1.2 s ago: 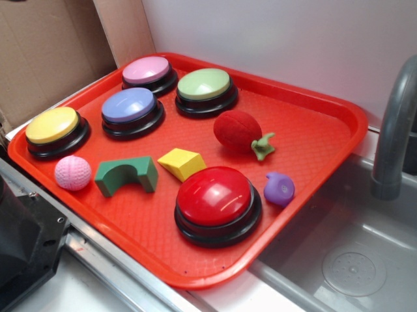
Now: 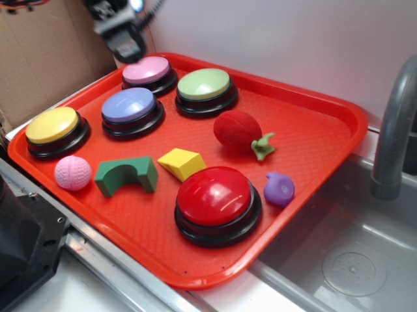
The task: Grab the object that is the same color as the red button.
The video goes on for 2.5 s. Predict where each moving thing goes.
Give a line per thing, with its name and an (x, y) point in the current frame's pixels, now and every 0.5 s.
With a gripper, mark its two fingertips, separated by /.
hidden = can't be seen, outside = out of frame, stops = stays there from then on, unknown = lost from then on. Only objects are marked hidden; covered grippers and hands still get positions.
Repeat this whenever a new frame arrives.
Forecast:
red plush strawberry: (242, 133) (242, 133) (242, 133) (244, 131) (247, 127) (226, 106)
robot's right gripper: (135, 16)/(138, 50) (213, 56)/(200, 95) (243, 98)/(228, 137) (252, 114)/(239, 149) (247, 119)/(239, 143) (217, 85)/(221, 105)

